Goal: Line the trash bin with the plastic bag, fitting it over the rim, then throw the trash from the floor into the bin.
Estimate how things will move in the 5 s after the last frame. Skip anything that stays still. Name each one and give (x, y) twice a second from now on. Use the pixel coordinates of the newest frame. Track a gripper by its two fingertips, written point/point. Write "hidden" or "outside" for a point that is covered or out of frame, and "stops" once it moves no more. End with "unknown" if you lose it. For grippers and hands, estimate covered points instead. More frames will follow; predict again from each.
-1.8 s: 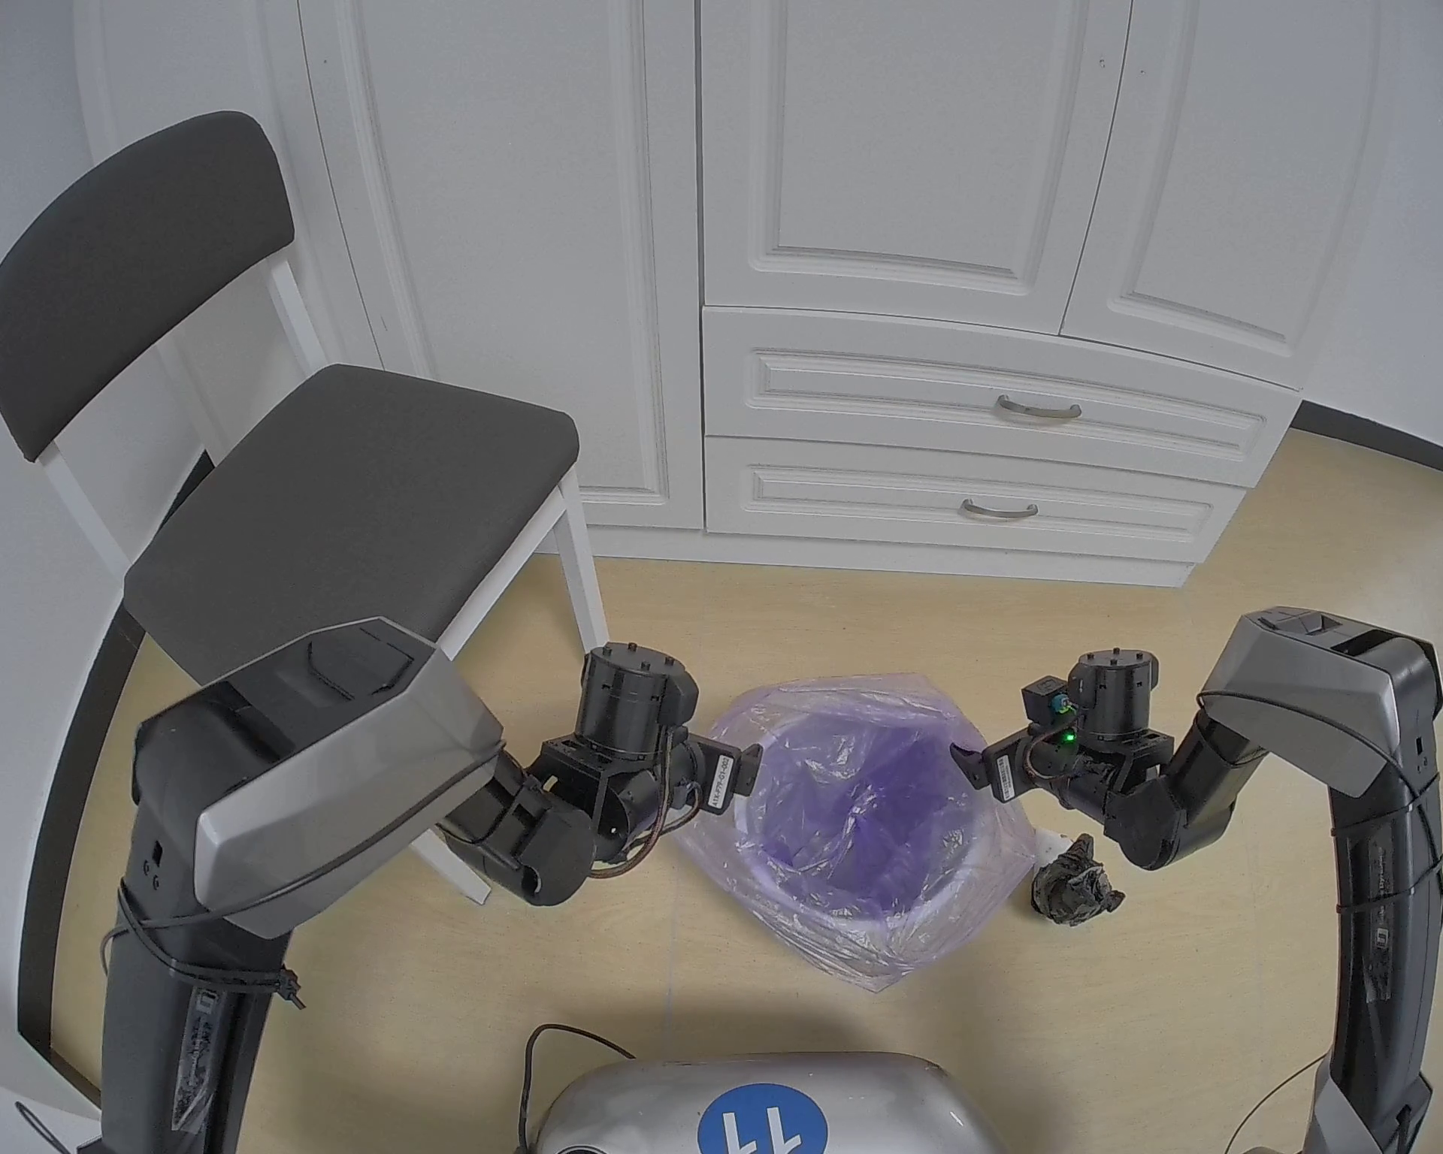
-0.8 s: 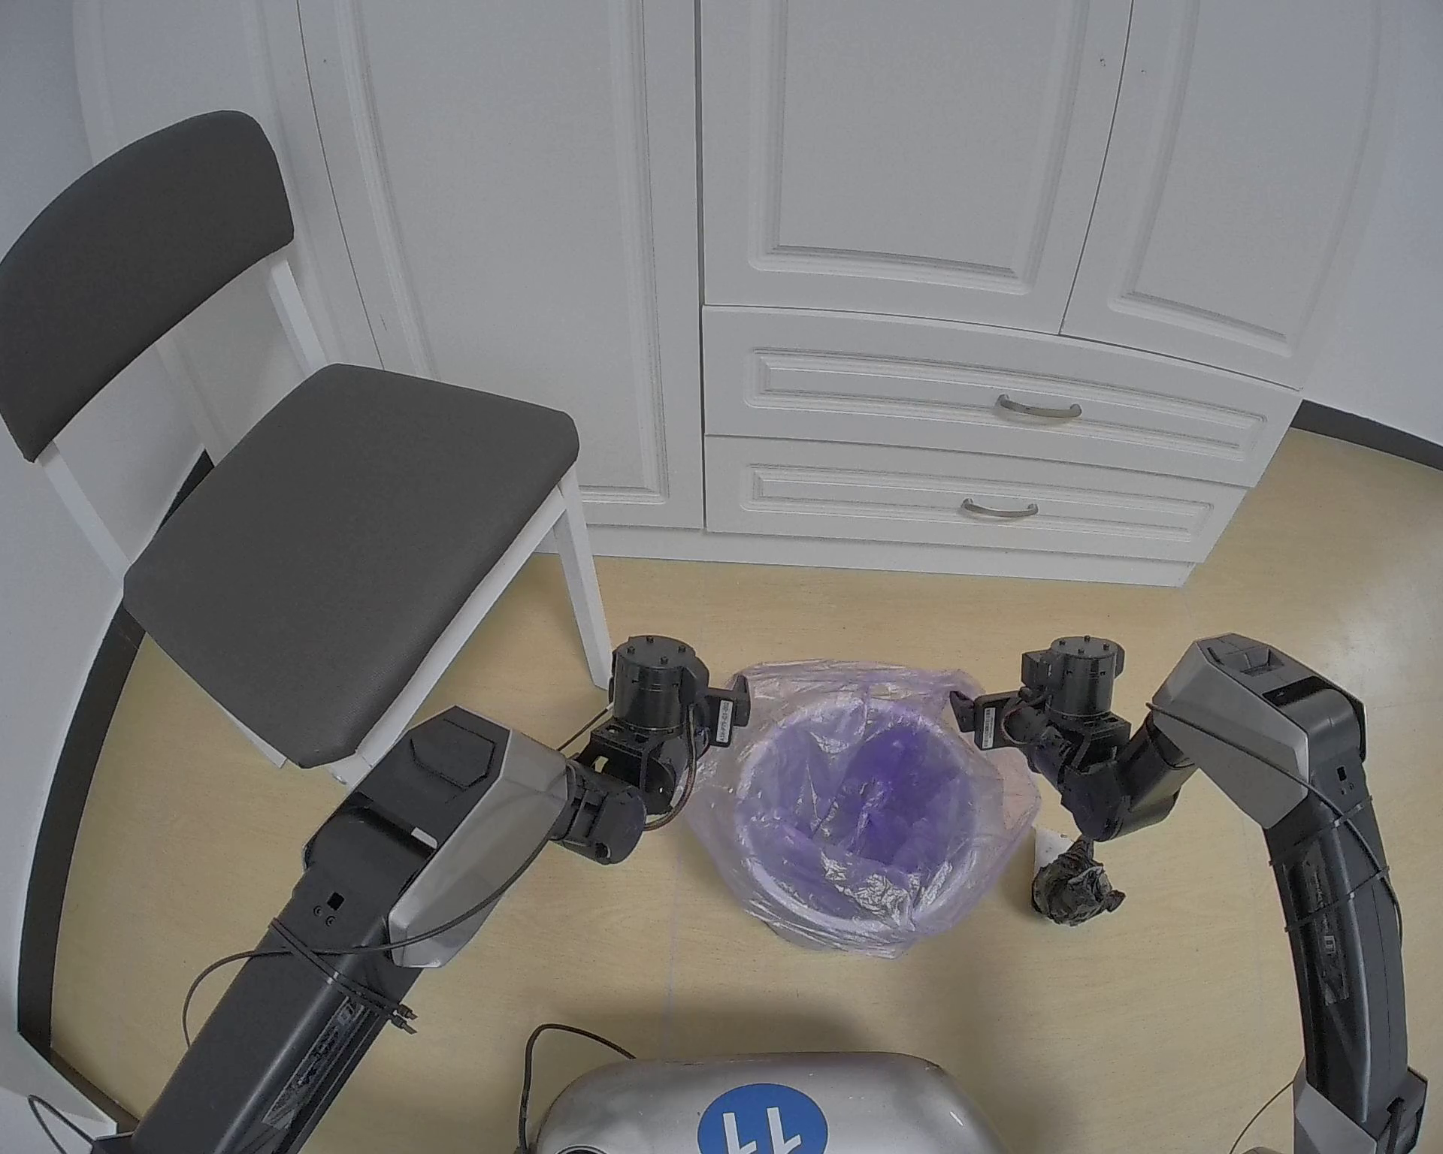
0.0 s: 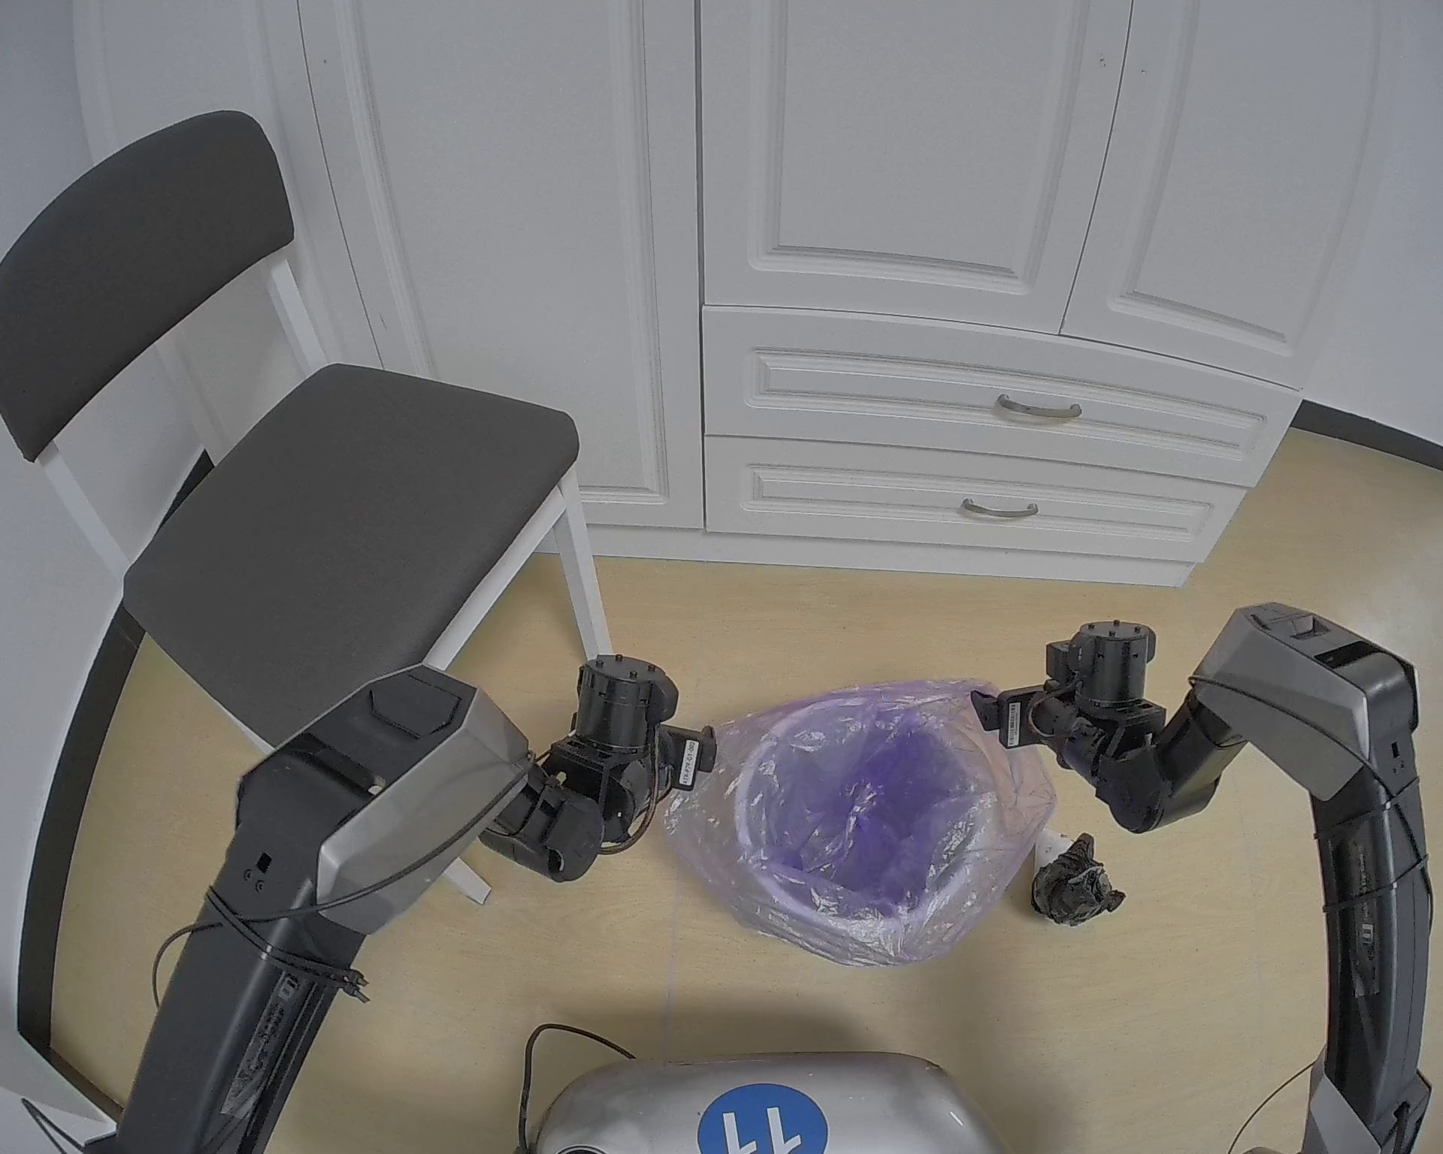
robot's left gripper: (610, 708)/(704, 728) (605, 717)/(702, 740) (606, 722)/(701, 744) (599, 719)/(694, 740) (592, 718)/(689, 739) (587, 722)/(686, 743) (597, 737)/(695, 762) (615, 756)/(708, 784) (627, 740)/(713, 768) (621, 754)/(697, 788) (617, 766)/(690, 806)
robot's right gripper: (980, 694)/(1062, 680) (987, 724)/(1066, 712) (971, 756)/(1047, 751) (995, 722)/(1069, 727) (1019, 738)/(1085, 744) (1011, 803)/(1084, 776) (963, 812)/(1036, 782) (979, 777)/(1054, 749) (987, 742)/(1065, 711) (988, 738)/(1066, 704) (1010, 736)/(1086, 704)

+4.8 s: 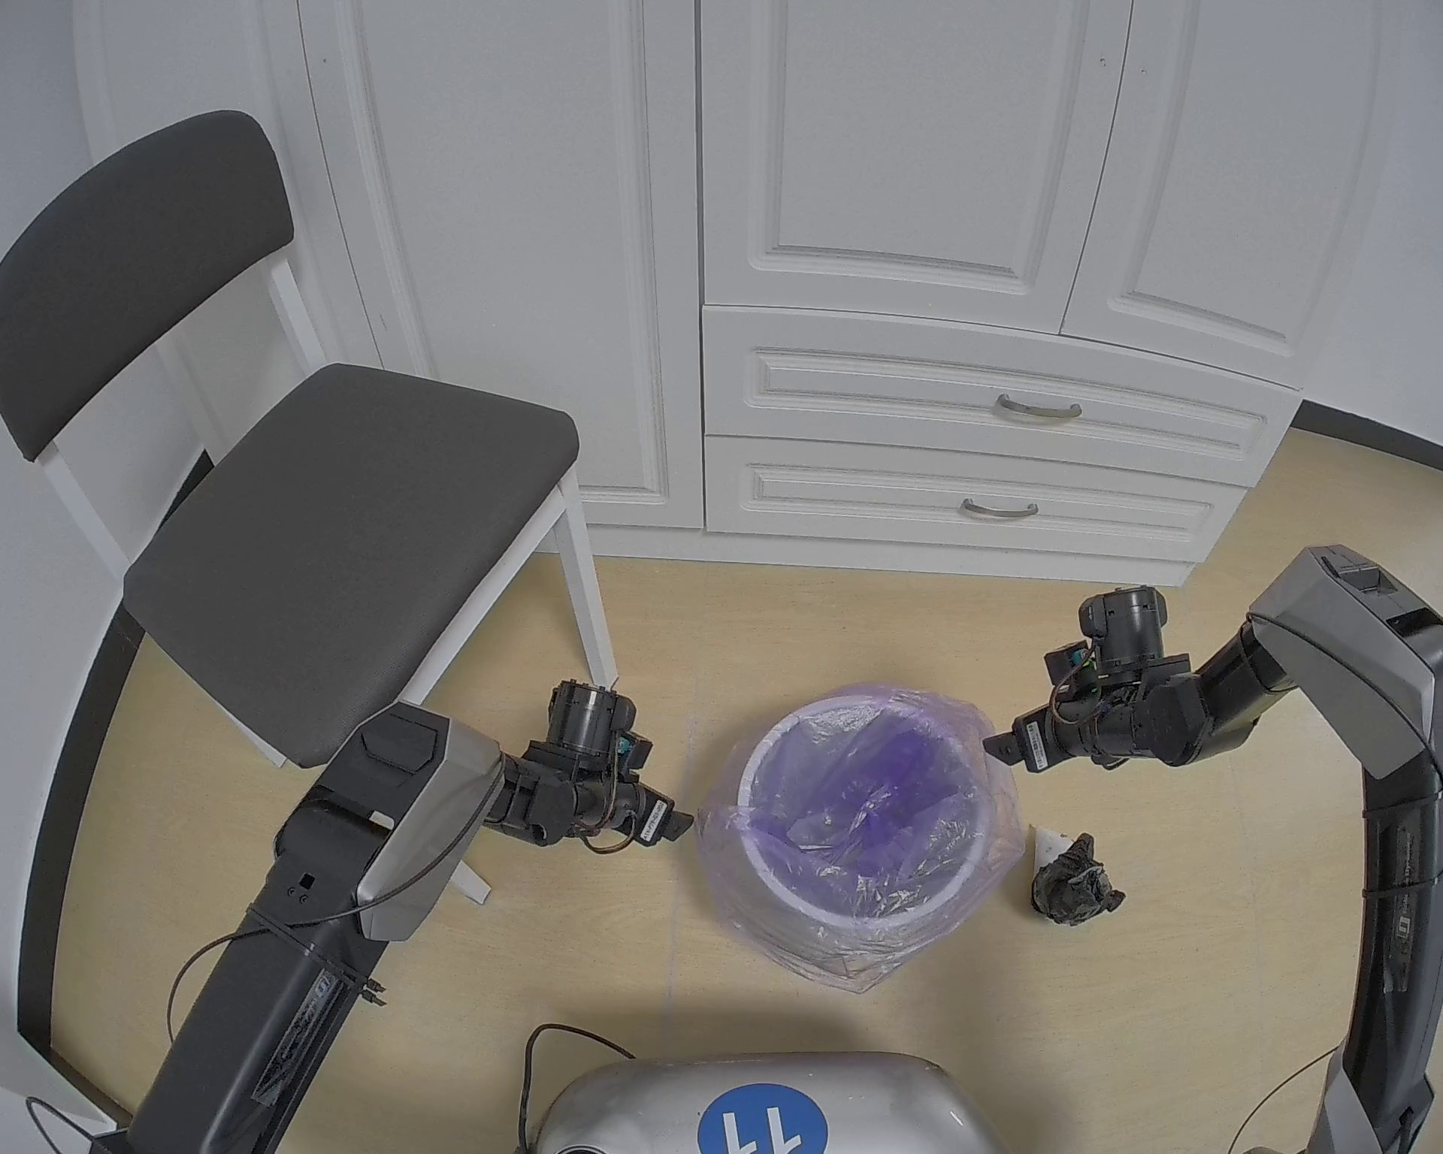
robot's left gripper: (615, 775)/(687, 815) (618, 749)/(692, 790) (616, 741)/(693, 784) (615, 748)/(692, 793) (562, 771)/(650, 811) (444, 767)/(541, 801) (426, 756)/(525, 790) (427, 752)/(527, 787) (431, 752)/(531, 788) (428, 758)/(527, 794) (426, 770)/(526, 806)
robot's right gripper: (994, 743)/(1070, 708) (1019, 734)/(1093, 705) (978, 780)/(1050, 748) (963, 805)/(1034, 777) (992, 744)/(1070, 714) (917, 758)/(1007, 706) (897, 789)/(984, 729) (956, 813)/(1032, 746) (989, 843)/(1056, 766) (1000, 863)/(1063, 784) (989, 880)/(1049, 806)

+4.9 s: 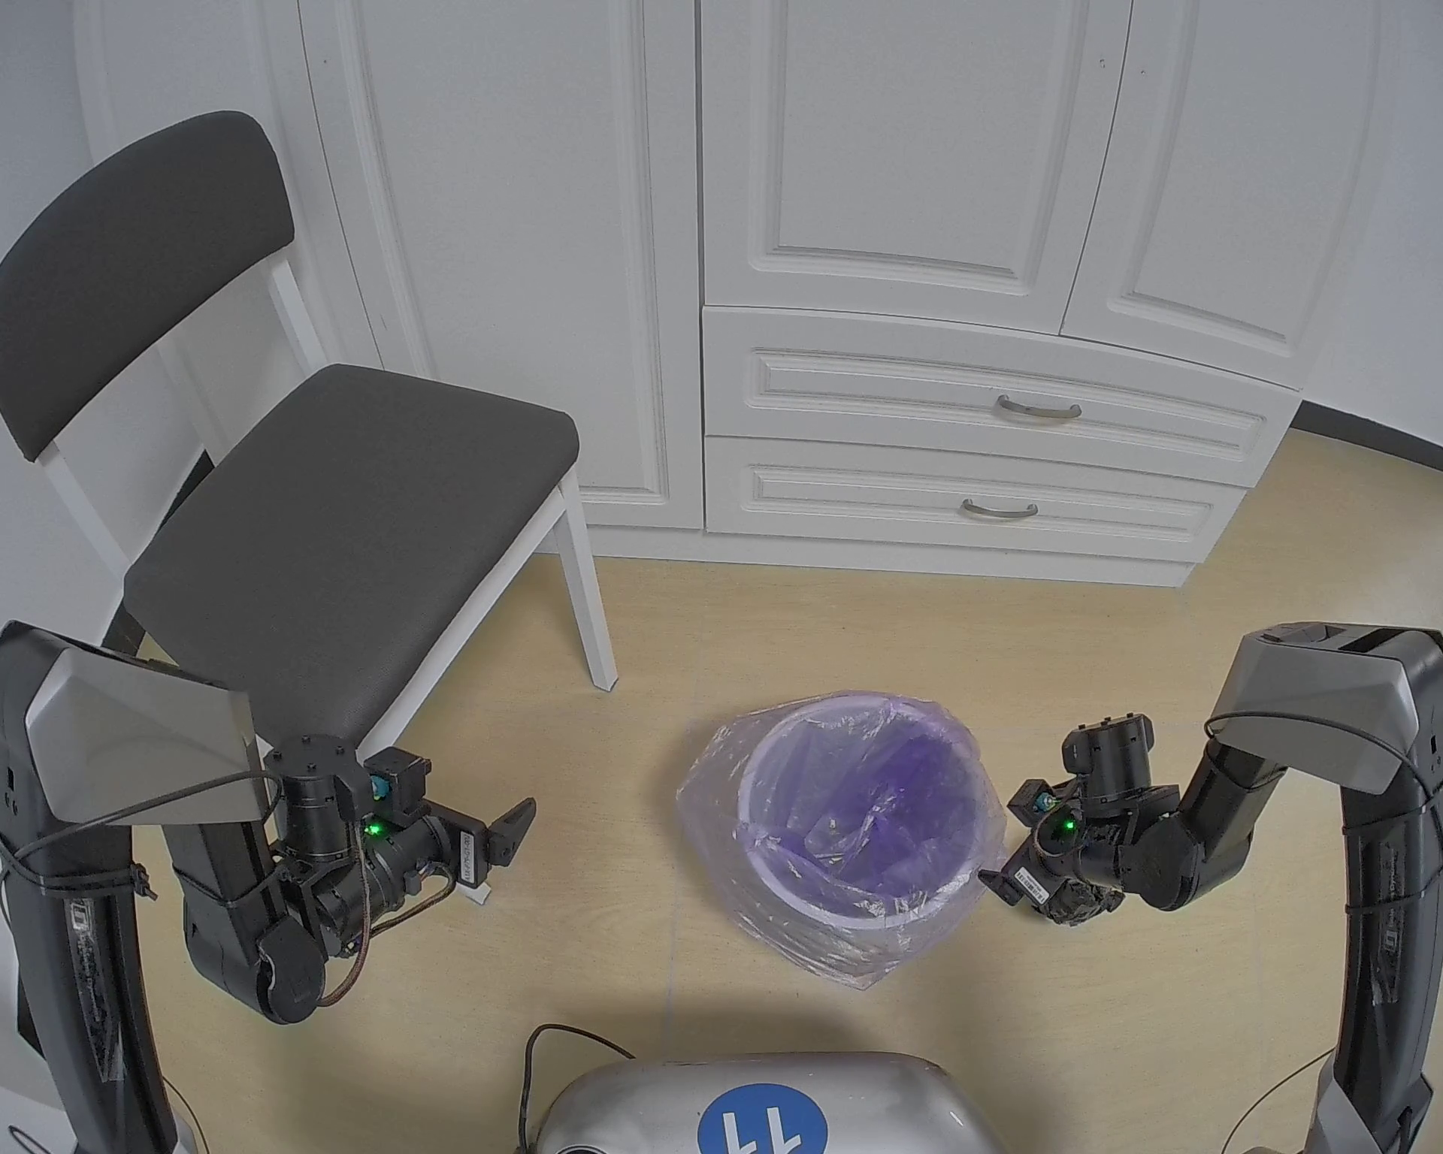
robot's left gripper: (428, 765)/(528, 801) (421, 781)/(520, 817) (432, 781)/(531, 819) (435, 779)/(535, 818) (433, 775)/(532, 814) (432, 774)/(532, 813) (431, 775)/(531, 813) (451, 778)/(553, 820) (498, 757)/(597, 796) (531, 786)/(626, 826) (578, 786)/(665, 821)
robot's right gripper: (989, 871)/(1050, 796) (1000, 869)/(1061, 799) (1039, 815)/(1104, 749) (1041, 844)/(1101, 774) (1029, 807)/(1095, 742) (996, 844)/(1061, 783) (990, 863)/(1053, 811) (967, 838)/(1029, 799) (963, 819)/(1023, 786) (959, 827)/(1021, 796) (958, 819)/(1022, 798)

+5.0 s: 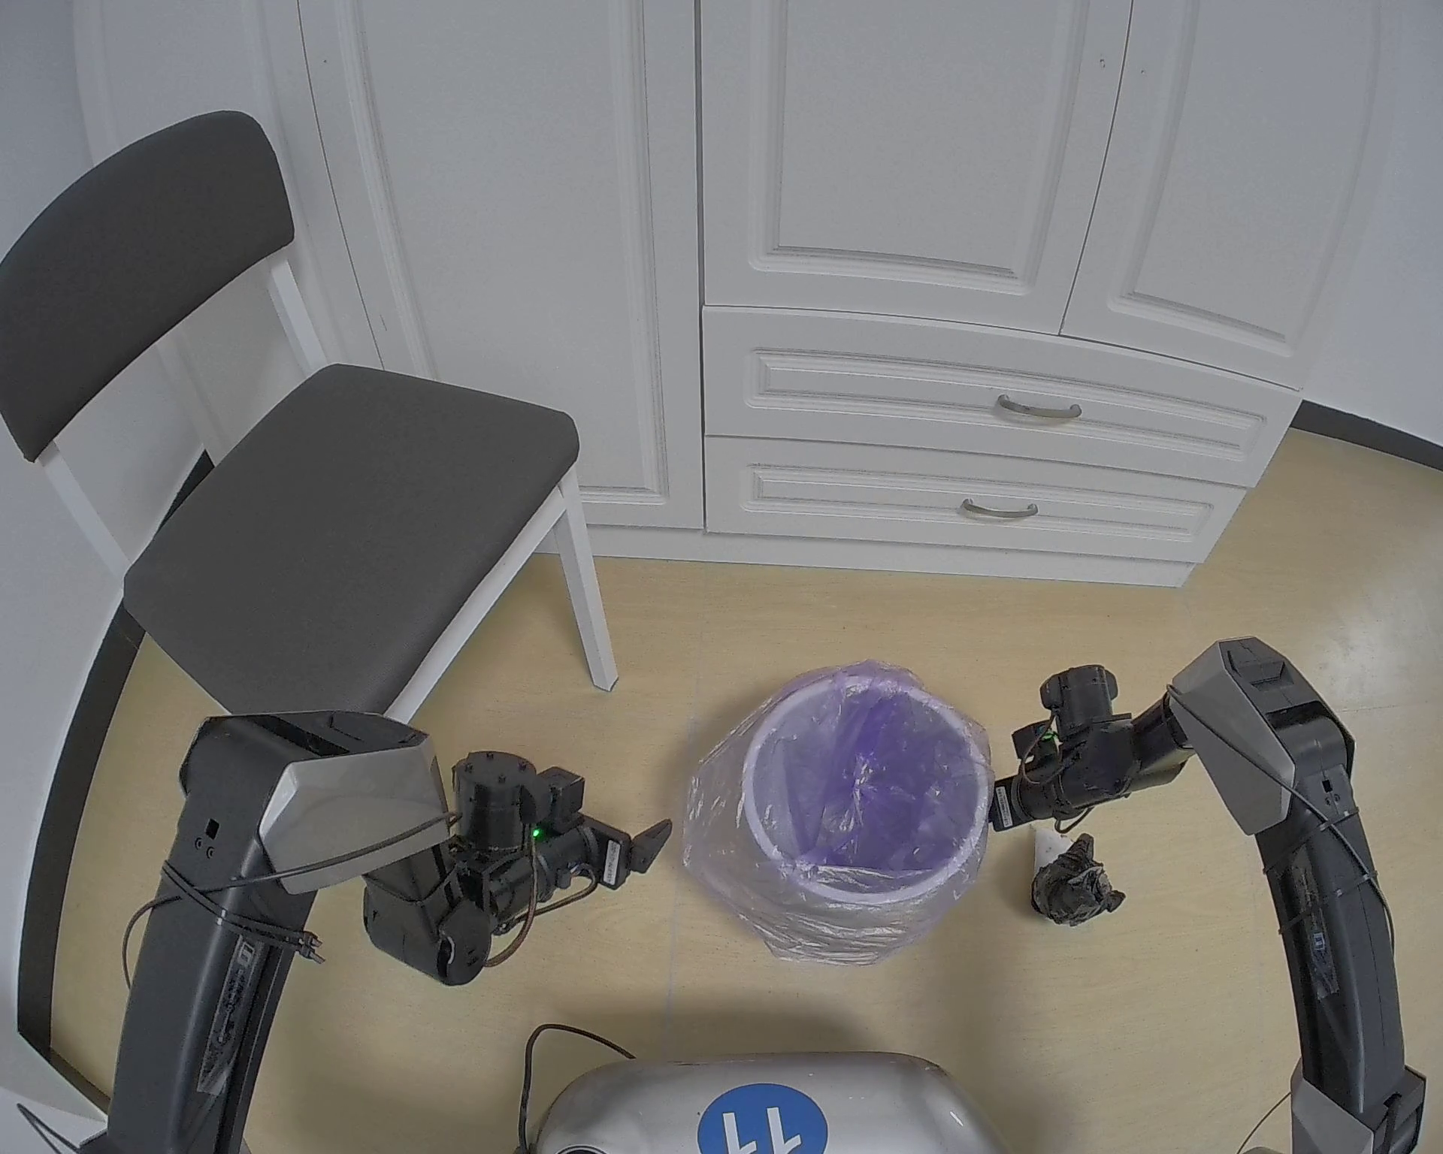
translucent purple plastic bag: (841, 814) (841, 812) (841, 813) (841, 814) (841, 811) (841, 811) (841, 811) (841, 811) (841, 804) (840, 790) (839, 784)
white round trash bin: (863, 793) (863, 793) (863, 793) (863, 793) (863, 793) (863, 793) (863, 793) (863, 793) (862, 786) (860, 771) (859, 764)
robot's left gripper: (578, 786)/(665, 821) (641, 728)/(719, 762) (658, 737)/(732, 767) (654, 739)/(725, 772) (631, 753)/(706, 788) (601, 748)/(689, 789) (493, 653)/(607, 702) (285, 628)/(413, 657) (203, 591)/(320, 624) (206, 603)/(311, 635) (224, 613)/(333, 646)
robot's right gripper: (958, 819)/(1022, 798) (960, 806)/(1026, 789) (959, 800)/(1026, 783) (959, 798)/(1025, 781) (1018, 760)/(1084, 737) (1076, 737)/(1145, 713) (1138, 733)/(1215, 708) (1190, 664)/(1278, 638) (1192, 654)/(1284, 630) (1164, 700)/(1253, 677) (1109, 733)/(1186, 713)

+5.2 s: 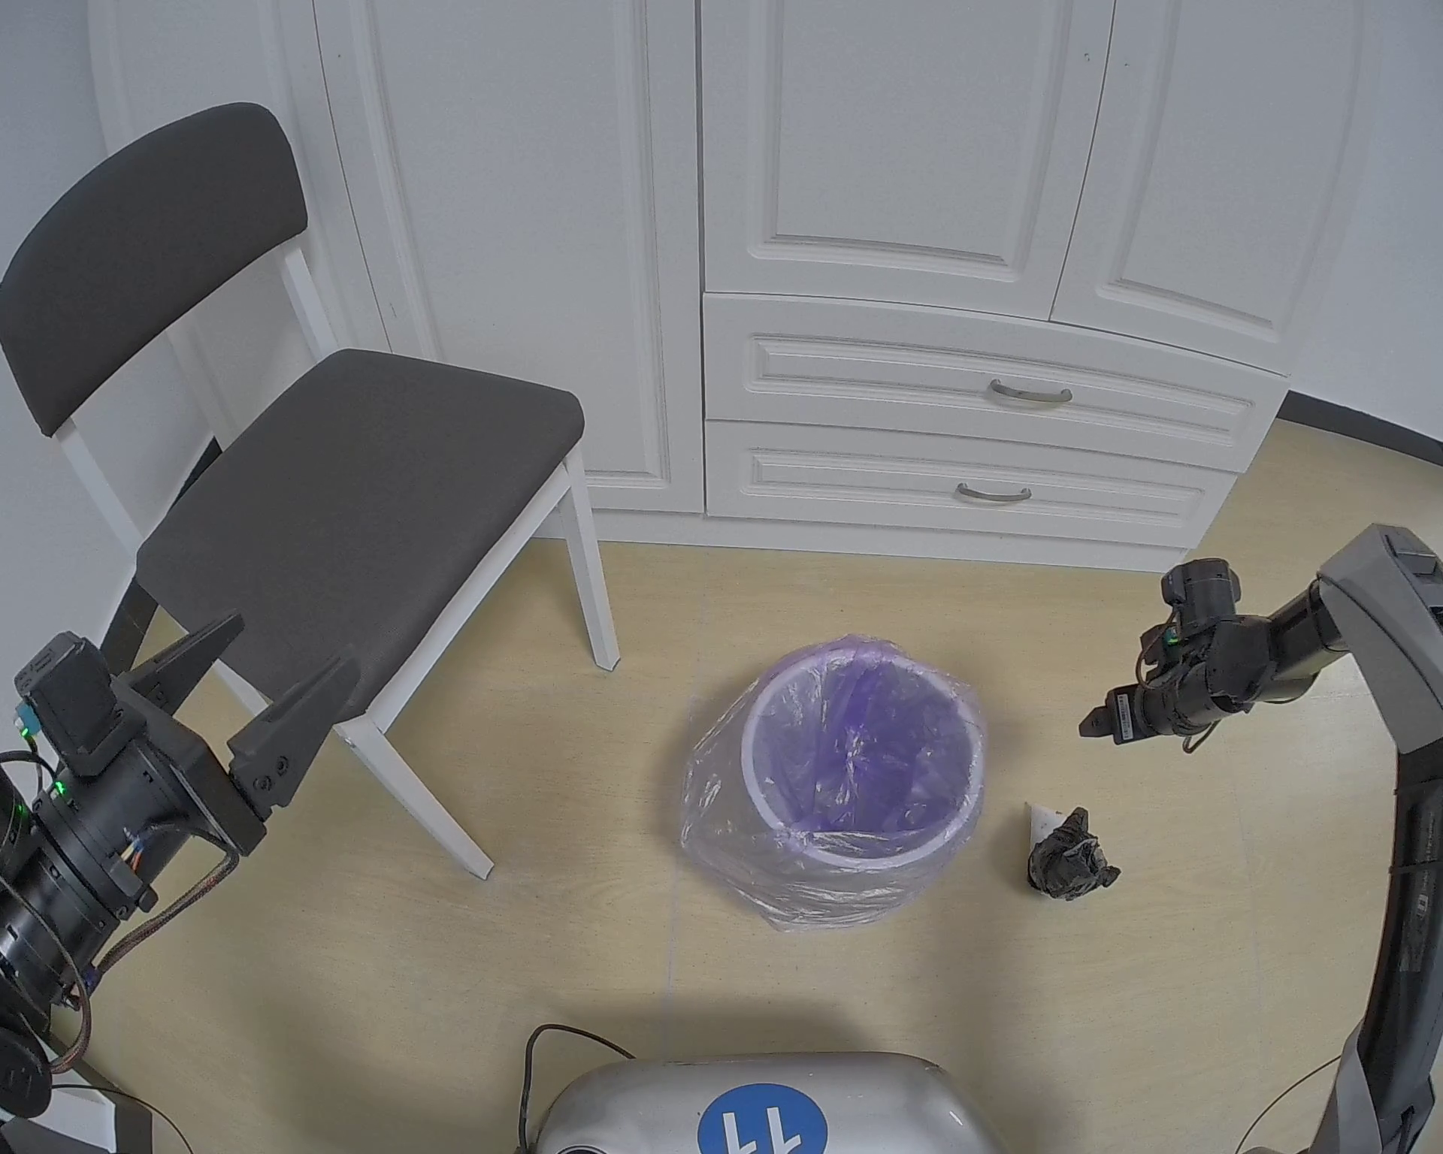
crumpled black and white wrapper: (1067, 854) (1067, 854) (1067, 854) (1088, 831) (1141, 761) (1176, 677) (1107, 583) (927, 667) (863, 699) (893, 762) (877, 783)
robot's left gripper: (235, 620)/(346, 654) (281, 638)/(396, 671) (291, 660)/(407, 692) (291, 661)/(406, 692) (280, 640)/(396, 672) (276, 633)/(393, 668) (275, 629)/(393, 666) (274, 624)/(392, 660) (283, 636)/(401, 672) stops
robot's right gripper: (1088, 731)/(1163, 715) (1039, 825)/(1108, 812) (1035, 866)/(1104, 850) (1070, 858)/(1076, 857) (1113, 812)/(1118, 810) (1174, 691)/(1180, 690) (1098, 581)/(1105, 579) (915, 679)/(923, 678) (859, 692)/(866, 694) (881, 750)/(887, 752) (851, 759)/(858, 762)

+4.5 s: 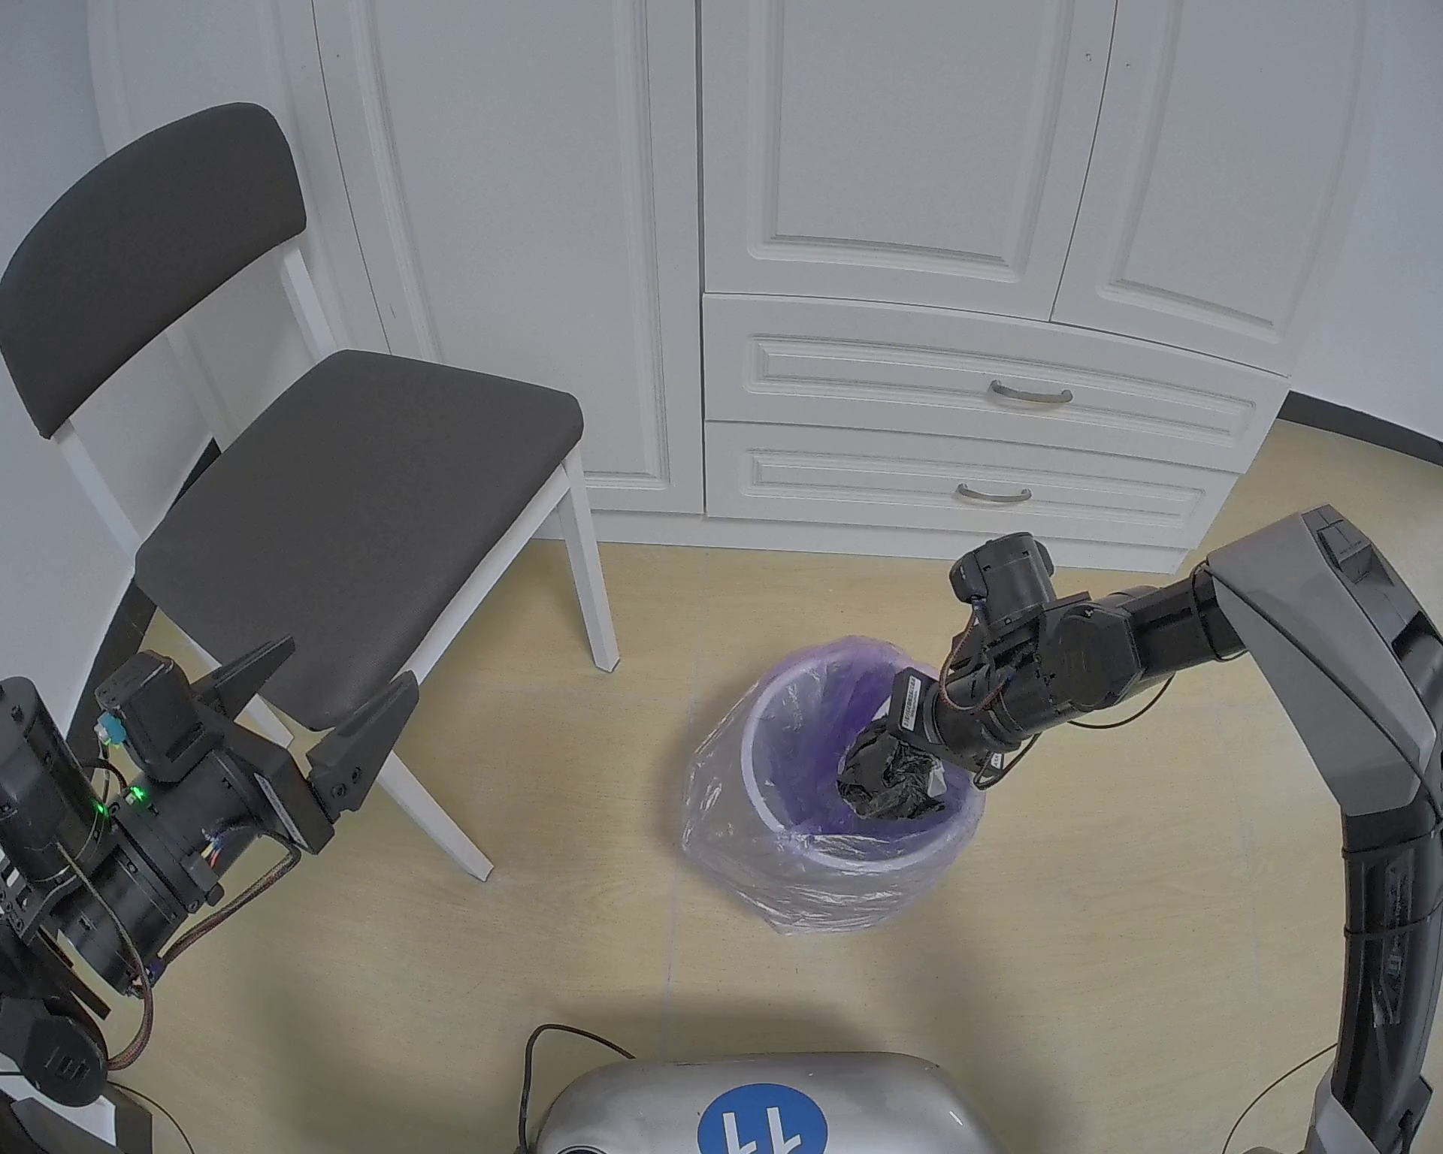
crumpled black and white wrapper: (893, 762) (877, 783) (862, 800) (854, 799) stops
robot's left gripper: (288, 642)/(405, 679) (289, 640)/(406, 676) (298, 637)/(416, 673) (305, 644)/(424, 680) (307, 645)/(425, 681) (305, 643)/(424, 679) (313, 659)/(437, 700) (210, 578)/(329, 590) (32, 482)/(126, 462) outside outside
robot's right gripper: (881, 750)/(887, 752) (851, 759)/(858, 762) (854, 804)/(860, 806) (844, 776)/(850, 779) (819, 753)/(882, 785) (837, 691)/(921, 737) (956, 635)/(1053, 649) (1200, 434)/(1290, 463) outside outside outside

